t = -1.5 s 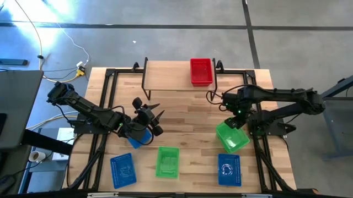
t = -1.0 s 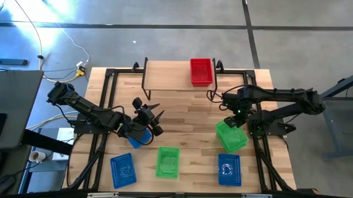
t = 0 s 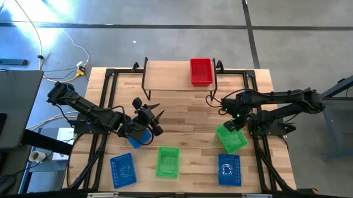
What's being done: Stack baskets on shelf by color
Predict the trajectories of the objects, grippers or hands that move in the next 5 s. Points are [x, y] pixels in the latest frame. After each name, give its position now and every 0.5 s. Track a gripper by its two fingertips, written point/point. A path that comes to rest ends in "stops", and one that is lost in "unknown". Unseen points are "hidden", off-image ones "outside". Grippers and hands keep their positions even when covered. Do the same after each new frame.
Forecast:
green plastic basket: [232, 137] [231, 138] [230, 138] [229, 138] [229, 138] [228, 137] [226, 136] [223, 134] [217, 132] [211, 131] [211, 131]
green plastic basket: [231, 139] [230, 139] [230, 139] [229, 138] [229, 138] [228, 137] [226, 136] [223, 134] [217, 132] [211, 131] [211, 131]
robot's right gripper: [237, 131]/[237, 131] [236, 130]/[236, 130] [235, 132]/[237, 131] [237, 125]/[239, 123] [226, 122]/[229, 120] [225, 129]/[228, 127] [221, 134]/[224, 132] [211, 132]/[213, 130] [200, 129]/[202, 127] [202, 125]/[204, 123] [217, 118]/[219, 116]

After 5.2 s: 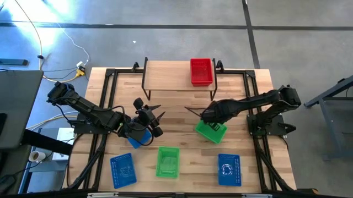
green plastic basket: [211, 131] [211, 131] [209, 131] [201, 131] [199, 131] [197, 131] stops
green plastic basket: [211, 131] [211, 131] [209, 131] [201, 131] [199, 131] [197, 131] stops
robot's left gripper: [161, 106]/[165, 111] [161, 106]/[165, 111] [161, 106]/[165, 111] [161, 106]/[165, 112] [162, 108]/[166, 114] [165, 108]/[169, 114] [163, 117]/[166, 122] [161, 133]/[165, 137] [158, 148]/[162, 151] [155, 154]/[158, 158] [155, 155]/[160, 159]
robot's right gripper: [221, 116]/[224, 114] [230, 119]/[232, 117] [226, 126]/[228, 123] [215, 132]/[217, 130] [207, 134]/[209, 131] [211, 126]/[213, 123] [213, 120]/[215, 117] [216, 120]/[218, 117] stops

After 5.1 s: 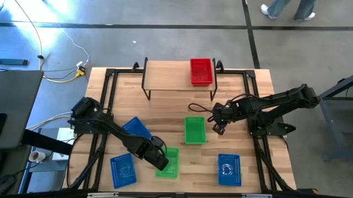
green plastic basket: [168, 162] [163, 165] [163, 161] [164, 150] [166, 132] [168, 119] [168, 110] [167, 101] [165, 96] stops
robot's left gripper: [156, 156]/[160, 159] [158, 156]/[159, 156] [161, 150]/[161, 150] [161, 140]/[161, 140] [162, 121]/[162, 121] [162, 107]/[162, 107] [163, 101]/[163, 101] [159, 91]/[159, 91] stops
robot's right gripper: [216, 121]/[217, 118] [216, 121]/[217, 118] [215, 121]/[217, 118] [207, 126]/[208, 123] [195, 126]/[196, 123] [194, 121]/[195, 118] [190, 114]/[191, 110] [185, 109]/[188, 103] [176, 108]/[180, 104] [174, 105]/[177, 102] [174, 97]/[178, 95]

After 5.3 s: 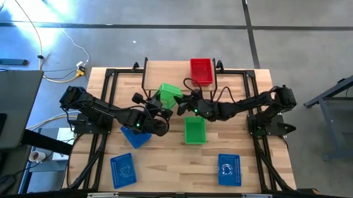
green plastic basket: [168, 97] [169, 98] [170, 100] [171, 101] [175, 102] [183, 106] [192, 109] [198, 116] [198, 124] [197, 128] [196, 130]
robot's left gripper: [160, 91]/[160, 91] [160, 91]/[160, 91] [163, 94]/[166, 97] [166, 104]/[169, 108] [166, 111]/[169, 116] [161, 110]/[164, 115] [155, 106]/[158, 110] [154, 103]/[157, 106] stops
robot's right gripper: [174, 96]/[177, 94] [174, 96]/[175, 96] [175, 96]/[175, 96] [177, 94]/[177, 94] [178, 95]/[178, 95] [187, 98]/[187, 98] [198, 101]/[198, 101] [204, 108]/[204, 108] [203, 119]/[203, 119] [202, 124]/[202, 124] [204, 126]/[204, 126]

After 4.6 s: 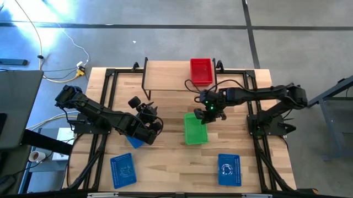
robot's left gripper: [154, 102]/[157, 106] [154, 103]/[157, 107] [154, 103]/[157, 107] [154, 104]/[157, 107] [154, 103]/[157, 107] [154, 103]/[157, 107] [154, 103]/[157, 107] [154, 105]/[157, 109] [154, 106]/[157, 110] [155, 113]/[157, 117] [154, 119]/[156, 123]
robot's right gripper: [202, 124]/[202, 124] [204, 126]/[204, 126] [204, 129]/[204, 129] [203, 129]/[203, 129] [203, 127]/[203, 127] [203, 128]/[203, 128] [203, 129]/[204, 128] [202, 129]/[206, 128] [207, 127]/[211, 125] [214, 138]/[218, 135] [223, 148]/[227, 146]

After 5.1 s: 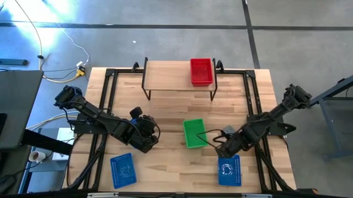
blue plastic basket: [229, 170] [229, 170] [229, 170] [229, 170] [229, 172] [223, 166] [208, 146] [199, 133] [191, 119] [183, 106] [182, 104]
robot's left gripper: [154, 119]/[156, 123] [154, 119]/[156, 123] [154, 119]/[156, 123] [154, 119]/[156, 123] [154, 119]/[156, 123] [154, 119]/[157, 123] [155, 116]/[157, 120] [154, 113]/[158, 119] [160, 111]/[165, 116] [167, 110]/[172, 115] [168, 109]/[173, 114]
robot's right gripper: [225, 150]/[229, 148] [235, 160]/[239, 158] [237, 166]/[241, 165] [237, 170]/[241, 169] [236, 168]/[237, 168] [230, 159]/[230, 159] [215, 138]/[215, 138] [200, 121]/[200, 121] [196, 106]/[196, 106] [191, 99]/[191, 99] [191, 98]/[191, 98]

